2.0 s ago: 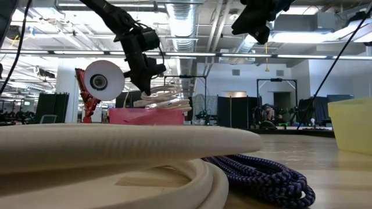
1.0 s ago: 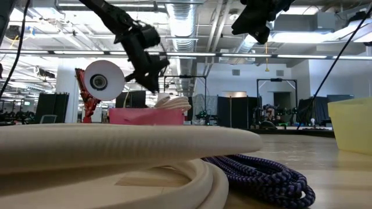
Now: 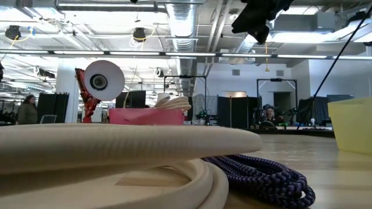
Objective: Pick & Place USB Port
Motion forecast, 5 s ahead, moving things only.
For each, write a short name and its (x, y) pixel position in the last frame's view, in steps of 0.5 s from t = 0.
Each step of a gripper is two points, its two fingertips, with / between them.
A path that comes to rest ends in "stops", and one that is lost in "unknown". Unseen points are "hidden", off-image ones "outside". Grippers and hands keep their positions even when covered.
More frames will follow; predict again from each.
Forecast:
purple braided cable: (247, 176) (247, 176) (247, 176) (247, 176) (247, 176) (247, 176) (247, 176) (247, 176) (248, 177) (254, 173) (266, 149)
robot's right gripper: (232, 28)/(232, 32) (231, 19)/(231, 24) outside/(235, 6) (226, 10)/(228, 17) outside (201, 3)/(205, 10) (197, 39)/(204, 46) (190, 66)/(207, 78) (190, 101)/(212, 113) (183, 133)/(204, 141) (192, 140)/(198, 143)

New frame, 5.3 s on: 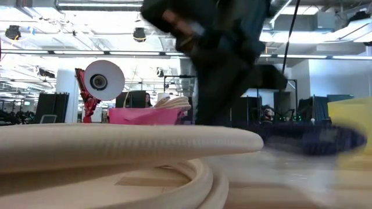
purple braided cable: (273, 135) (314, 35) (353, 24) (366, 18) hidden hidden hidden hidden hidden hidden hidden
robot's right gripper: (203, 120)/(203, 120) (264, 46)/(264, 46) (353, 22)/(353, 22) outside outside outside outside outside/(264, 6) outside/(253, 25) (229, 7)/(248, 42) outside

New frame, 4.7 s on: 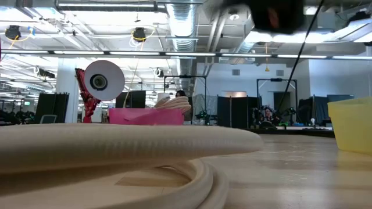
coiled white cable: (116, 165) (116, 165) (116, 165) (116, 165) (116, 165) (116, 165) (116, 165) (116, 165) (116, 165) (116, 165) (110, 113)
robot's left gripper: outside outside outside (155, 3)/(155, 3) outside outside outside (86, 2)/outside (74, 89)/(64, 61) (61, 168)/(45, 146) (58, 172)/(57, 170)
robot's right gripper: outside/(208, 11) outside outside (304, 11)/(304, 12) (309, 17)/(309, 17) (309, 14)/(309, 14) (310, 14)/(310, 14) (311, 17)/(311, 17) stops

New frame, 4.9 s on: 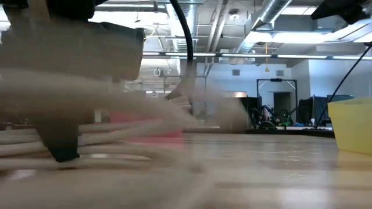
coiled white cable: (105, 134) (134, 33) (147, 3) (166, 4) (155, 27) (154, 61) (156, 95) (157, 103) (158, 105) stops
robot's left gripper: (59, 173)/(55, 168) (135, 66)/(135, 64) outside (159, 4)/(159, 3) (144, 27)/(144, 26) (147, 65)/(148, 64) (144, 92)/(145, 92) (142, 94)/(146, 94) (160, 69)/(165, 66) (161, 32)/(164, 29) outside
robot's right gripper: (311, 17)/(311, 17) (312, 19)/(312, 19) (312, 19)/(312, 19) (312, 19)/(312, 19) (314, 23)/(314, 23) (314, 25)/(314, 25) (314, 25)/(314, 25) (314, 25)/(314, 25) (314, 25)/(314, 25) (314, 25)/(314, 25) (311, 9)/(311, 9)

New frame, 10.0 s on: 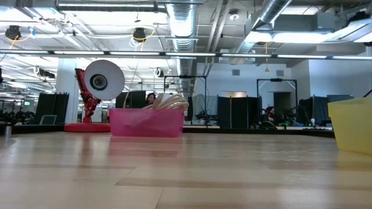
robot's left gripper: outside outside outside outside outside outside (88, 27)/(88, 27) (92, 49)/(92, 49) (85, 46)/(85, 46) stops
robot's right gripper: outside outside outside outside outside outside (307, 1)/(307, 1) (300, 22)/(300, 22) (307, 33)/(307, 33) (301, 49)/(301, 49) (299, 51)/(299, 51)

